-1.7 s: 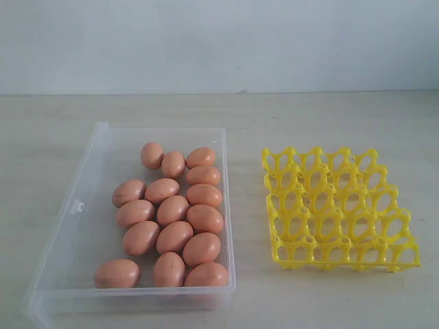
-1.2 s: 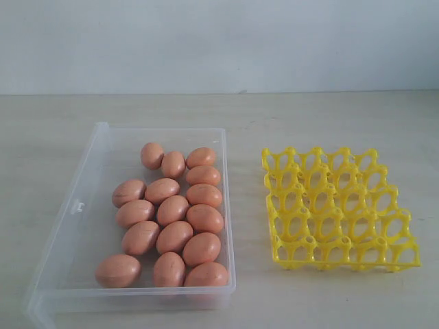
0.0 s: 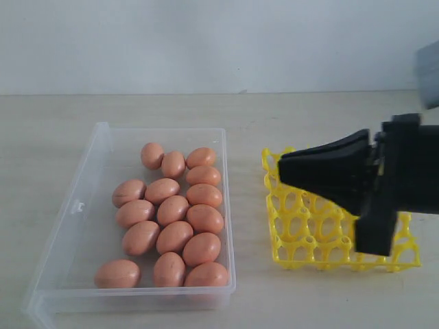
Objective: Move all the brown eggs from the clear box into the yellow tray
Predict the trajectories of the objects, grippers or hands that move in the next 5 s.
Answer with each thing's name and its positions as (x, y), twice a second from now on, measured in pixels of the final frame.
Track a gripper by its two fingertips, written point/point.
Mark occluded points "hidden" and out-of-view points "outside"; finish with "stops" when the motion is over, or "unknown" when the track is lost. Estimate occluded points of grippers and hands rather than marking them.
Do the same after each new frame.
robot's right gripper: (284, 160)/(284, 160) (162, 194)/(177, 154) (176, 222)/(178, 194) (207, 141)/(217, 129) (104, 117)/(104, 116) (72, 67)/(72, 67) (34, 49)/(34, 49) (135, 146)/(153, 122) (199, 213)/(197, 182) (197, 257)/(193, 227) (196, 219)/(202, 192)

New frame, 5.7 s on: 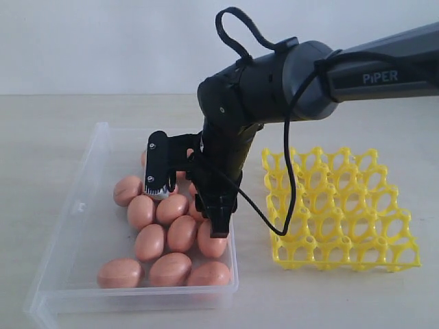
clear plastic box: (143, 215) (143, 215) (144, 215) (151, 210) (156, 207) stops
brown egg: (204, 212) (204, 212) hidden (185, 178) (181, 140) (230, 133) (292, 136) (291, 143) (276, 145) (274, 147) (275, 151)
brown egg: (204, 191) hidden hidden hidden hidden hidden (211, 161) stops
brown egg: (198, 155) (196, 154) (194, 151) (186, 149) hidden hidden (180, 145) stops
brown egg: (128, 191) (128, 191) (126, 190) (125, 182) (130, 177) (133, 175) stops
brown egg: (162, 189) (162, 189) (161, 186) (160, 178) stops
brown egg: (141, 212) (141, 212) (137, 212) (127, 207) (129, 205) stops
brown egg: (172, 209) (172, 209) (166, 207) (160, 202) (161, 199) stops
brown egg: (150, 243) (150, 243) (147, 243) (142, 239) (157, 229) (162, 225) stops
brown egg: (182, 234) (182, 234) (178, 234) (182, 225) (189, 213) (194, 213) (199, 215) stops
brown egg: (212, 240) (212, 241) (211, 245) (217, 235) (223, 231) stops
brown egg: (119, 274) (119, 274) (119, 274) (130, 270) (138, 259) (141, 252) (143, 246) stops
brown egg: (171, 270) (171, 270) (171, 269) (179, 260) (185, 257) stops
brown egg: (209, 277) (209, 277) (209, 277) (217, 268) (222, 264) stops
robot's right gripper: (206, 218)/(204, 191) (199, 220)/(198, 192) (195, 227)/(197, 201) (173, 202)/(187, 182) (162, 141)/(184, 126) (226, 142)/(246, 133) (280, 139)/(298, 134) (270, 148)/(285, 142) (254, 148)/(268, 141) (259, 158)/(274, 150) (259, 159)/(276, 150)

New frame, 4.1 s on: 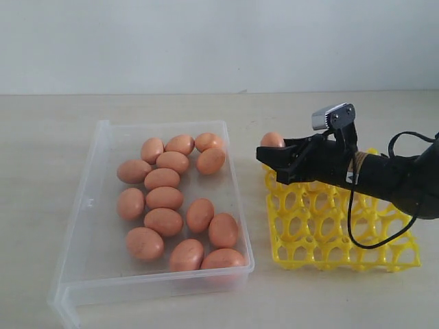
yellow egg tray: (336, 209) (338, 209) (340, 210) (339, 209) (337, 208) (336, 207) (337, 206) (344, 209) (345, 210) (352, 216) (361, 223)
brown egg: (273, 145) (274, 148) (275, 151) (277, 153) (278, 152) (280, 152) (282, 151) hidden (289, 156) (299, 157) (311, 159)
robot's right gripper: (256, 152)/(270, 144) (260, 158)/(275, 151) (259, 158)/(277, 149) (261, 133)/(280, 123) (284, 154)/(284, 154) (287, 143)/(288, 143) (290, 155)/(290, 155) (227, 115)/(227, 115) (270, 132)/(270, 132) (279, 145)/(279, 145) (301, 134)/(301, 134)

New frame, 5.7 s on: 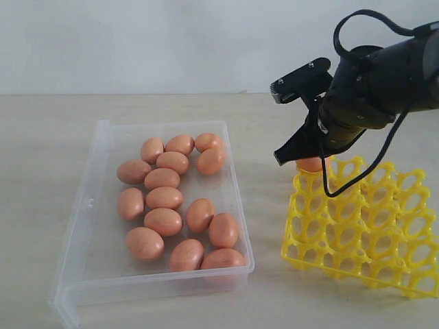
yellow egg tray: (361, 223) (349, 211) stops
brown egg: (312, 160) (304, 148) (305, 146) hidden hidden hidden (305, 146) hidden hidden hidden hidden
brown egg: (134, 172) (134, 172) (134, 172) (134, 172) (134, 172) (134, 172) (134, 172) (133, 172) (129, 171) hidden (125, 167)
brown egg: (162, 179) (162, 179) (162, 179) (162, 179) (162, 179) (162, 179) (162, 179) (160, 178) (153, 177) (153, 176) (155, 172)
brown egg: (130, 204) (130, 204) (130, 204) (130, 204) (130, 204) (130, 204) (130, 204) (127, 204) (116, 205) (113, 205) (110, 204)
brown egg: (164, 199) (164, 199) (164, 199) (164, 199) (164, 199) (164, 199) (164, 199) (161, 198) (154, 197) hidden (139, 193)
brown egg: (163, 222) (163, 222) (163, 222) (163, 222) (163, 222) (163, 222) (162, 224) (159, 237) (158, 251) stops
brown egg: (145, 244) (145, 244) (145, 244) (145, 244) (145, 244) (145, 244) (143, 246) (132, 258) (122, 267) (125, 263) (126, 262)
robot's right gripper: (315, 145)/(315, 145) (317, 166)/(318, 166) (285, 81)/(285, 81) (224, 171)/(245, 160) (190, 183)/(211, 170) (209, 139)/(220, 112) (148, 185)/(157, 159) (154, 212)/(164, 184) (139, 206)/(152, 183) (136, 208)/(148, 180) (134, 204)/(142, 194)

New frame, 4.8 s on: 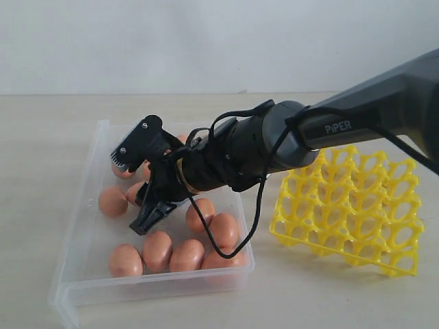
clear plastic box: (156, 207) (156, 207) (156, 207) (157, 207) (160, 206) (169, 204) (177, 202) (185, 200) stops
brown egg: hidden hidden (211, 162) (211, 162) (209, 162) (212, 161) (194, 146) (174, 130) (235, 117) (317, 122) (347, 127)
brown egg: hidden hidden hidden (209, 143) hidden (214, 142) hidden hidden hidden (221, 146) (221, 144)
brown egg: hidden hidden (180, 162) (180, 163) (180, 165) (185, 165) (178, 168) (169, 171) (172, 167) (173, 161) (174, 158)
brown egg: hidden hidden (153, 150) (153, 150) (153, 150) (160, 149) (151, 149) (139, 149) (142, 148) stops
brown egg: (125, 167) hidden (132, 162) (132, 163) (133, 163) (141, 162) (137, 164) (132, 167) (136, 167) (142, 166) (147, 166)
brown egg: (155, 172) hidden (159, 174) (159, 174) (159, 176) (164, 178) (160, 181) (154, 186) (164, 184) (173, 179) (185, 176)
brown egg: (112, 202) (109, 206) (117, 202) (118, 202) (116, 202) (121, 202) (126, 203) (130, 204) (138, 202) (147, 201) (157, 200)
brown egg: (143, 194) (137, 191) (147, 193) (146, 193) (146, 194) (150, 195) (157, 202) (163, 208) (162, 215) (163, 218) (163, 221)
brown egg: (158, 251) (158, 251) (158, 251) (158, 251) (162, 250) (172, 247) (181, 243) (189, 240) stops
brown egg: (200, 215) (200, 215) (200, 215) (200, 215) (203, 214) (211, 211) (217, 208) (222, 206) stops
brown egg: (224, 230) (224, 230) (224, 230) (224, 230) (227, 229) (236, 227) (242, 223) (247, 218) stops
brown egg: (126, 262) (126, 262) (126, 262) (126, 262) (130, 261) (141, 258) (151, 255) (160, 252) stops
brown egg: (187, 257) (187, 257) (187, 257) (187, 257) (191, 256) (201, 253) (210, 249) (218, 246) stops
brown egg: (223, 264) (223, 264) (223, 264) (223, 264) (228, 262) (237, 259) (245, 254) (252, 249) stops
robot's right gripper: (136, 203)/(152, 181) (146, 189)/(152, 180) (217, 164)/(250, 154) (181, 136)/(214, 141) (185, 158)/(216, 163) (196, 147)/(224, 155) (201, 152)/(225, 159) (160, 131)/(182, 124) (181, 128)/(204, 118) (305, 122)/(330, 117) (350, 129)/(373, 131)

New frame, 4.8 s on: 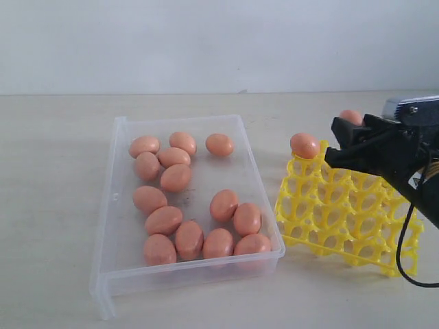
yellow egg tray: (348, 208) (348, 208) (348, 207) (349, 207) (352, 208) (355, 208) (359, 208) stops
brown egg: (350, 121) (341, 135) (337, 140) (337, 138) (336, 143) hidden hidden hidden hidden (338, 150) (338, 150)
brown egg: (176, 178) (199, 173) (218, 164) (225, 156) stops
brown egg: (150, 200) (167, 201) (182, 200) (193, 198) (200, 197) stops
brown egg: (163, 221) (163, 222) (163, 220) (167, 210) (172, 199) stops
robot's right gripper: (334, 123)/(359, 121) (318, 142)/(338, 142) (323, 139)/(344, 138) (321, 142)/(341, 140) (316, 146)/(339, 144) (315, 139)/(345, 134) (351, 114)/(351, 114) (308, 116)/(308, 116) (223, 117)/(223, 117) (167, 162)/(201, 162) (152, 181)/(186, 186)

